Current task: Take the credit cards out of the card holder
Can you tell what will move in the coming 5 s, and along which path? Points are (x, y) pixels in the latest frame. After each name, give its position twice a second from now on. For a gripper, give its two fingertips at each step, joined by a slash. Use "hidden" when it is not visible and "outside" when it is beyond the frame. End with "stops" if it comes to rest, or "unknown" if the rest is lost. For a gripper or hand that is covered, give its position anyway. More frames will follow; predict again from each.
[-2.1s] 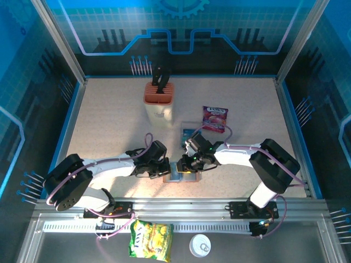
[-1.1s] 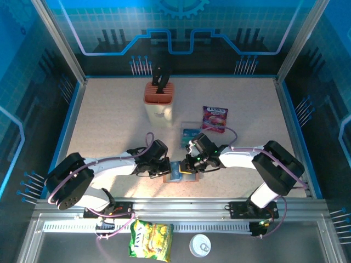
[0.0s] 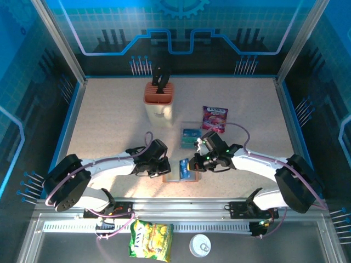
blue credit card: (185, 168) (188, 158) (197, 152) (194, 134) stops
robot's left gripper: (168, 171)/(169, 171) (167, 166)/(170, 165) (163, 164)/(169, 162) (160, 165)/(166, 163) (157, 167)/(163, 164) (156, 167)/(163, 165) (158, 168)/(164, 166) (162, 169)/(165, 168) (164, 171)/(164, 171) stops
robot's right gripper: (189, 168)/(189, 168) (193, 158)/(193, 158) (203, 152)/(203, 152) (199, 133)/(199, 133) (195, 127)/(195, 127) (195, 130)/(195, 129) (195, 128)/(196, 126) (194, 137)/(194, 137) (183, 159)/(185, 159) (176, 165)/(179, 165) (173, 169)/(177, 169)

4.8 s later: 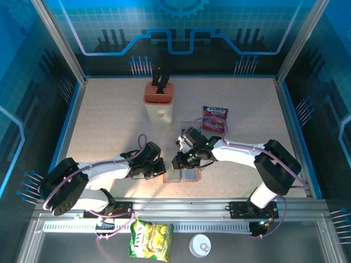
robot's left gripper: (164, 171)/(164, 171) (164, 171)/(164, 171) (164, 171)/(164, 171) (164, 171)/(164, 171) (162, 171)/(163, 170) (163, 169)/(168, 167) (167, 170)/(171, 168) (169, 172)/(173, 170) (171, 171)/(174, 170) (175, 167)/(178, 165) (182, 168)/(184, 167)
robot's right gripper: (174, 168)/(178, 168) (173, 172)/(177, 172) (173, 172)/(178, 172) (175, 173)/(180, 173) (177, 174)/(181, 174) (177, 174)/(181, 174) (177, 174)/(181, 174) (178, 174)/(181, 174) (177, 174)/(180, 174) (180, 166)/(183, 167) (190, 157)/(194, 157)

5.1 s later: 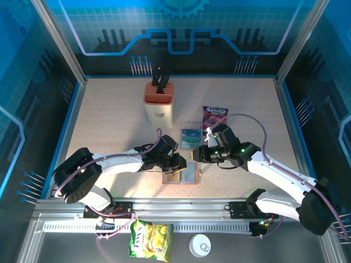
robot's left gripper: (183, 168)/(186, 167) (188, 166)/(193, 164) (181, 163)/(185, 162) (168, 168)/(172, 167) (165, 173)/(167, 172) (165, 173)/(167, 173) (165, 173)/(166, 173) (165, 173)/(166, 173) (165, 173)/(166, 173) (166, 172)/(167, 171) (171, 173)/(171, 173)
robot's right gripper: (193, 156)/(197, 156) (197, 158)/(201, 158) (193, 159)/(197, 160) (184, 168)/(188, 168) (177, 171)/(180, 171) (176, 173)/(180, 173) (176, 173)/(180, 173) (178, 173)/(181, 173) stops

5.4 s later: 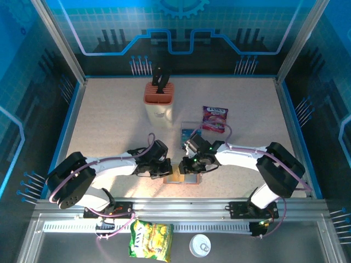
gold credit card: (178, 173) (178, 173) (177, 173) (180, 172) (186, 166) (191, 158) (192, 145) (192, 130) (194, 126) (193, 124) (191, 127)
robot's left gripper: (171, 173)/(171, 173) (171, 173)/(171, 173) (171, 173)/(171, 173) (169, 174)/(169, 174) (169, 173)/(170, 173) (168, 169)/(171, 168) (166, 167)/(169, 166) (165, 166)/(168, 165) (164, 165)/(167, 164) stops
robot's right gripper: (181, 172)/(185, 172) (181, 174)/(185, 175) (180, 174)/(182, 174) (183, 173)/(184, 174) (190, 170)/(190, 170) (196, 161)/(196, 161) (197, 147)/(197, 147) (195, 126)/(195, 126) (197, 120)/(197, 120) (197, 123)/(198, 120) (195, 119)/(197, 117)

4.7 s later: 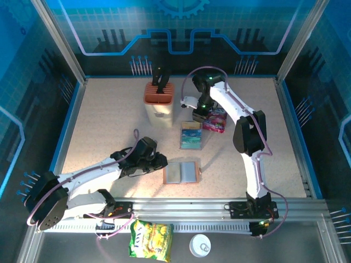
robot's left gripper: (163, 164)/(166, 163) (162, 165)/(165, 163) (162, 167)/(164, 166) (165, 169)/(165, 169) (164, 170)/(164, 170) (164, 171)/(164, 171) (163, 172)/(163, 172) (163, 172)/(163, 172) (163, 172)/(163, 172) (163, 170)/(163, 170) (167, 170)/(169, 169)
robot's right gripper: (196, 121)/(197, 118) (195, 120)/(197, 117) (189, 126)/(192, 124) (182, 146)/(184, 146) (179, 163)/(181, 163) (176, 169)/(179, 169) (175, 172)/(178, 172) (175, 174)/(178, 174) (178, 174)/(181, 174) stops

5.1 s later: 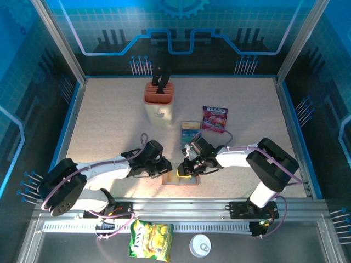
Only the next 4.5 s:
robot's left gripper: (168, 170)/(171, 169) (170, 169)/(173, 168) (172, 169)/(174, 168) (183, 168)/(187, 166) (186, 171)/(194, 168) (186, 168)/(193, 166) (170, 166)/(175, 163) (165, 169)/(166, 168) (166, 171)/(167, 171) (166, 172)/(167, 172)
robot's right gripper: (178, 175)/(181, 176) (179, 175)/(181, 175) (180, 171)/(183, 171) (190, 162)/(193, 162) (193, 161)/(197, 162) (193, 161)/(197, 162) (187, 166)/(191, 167) (180, 171)/(183, 171) (176, 174)/(180, 174) (176, 174)/(179, 174)

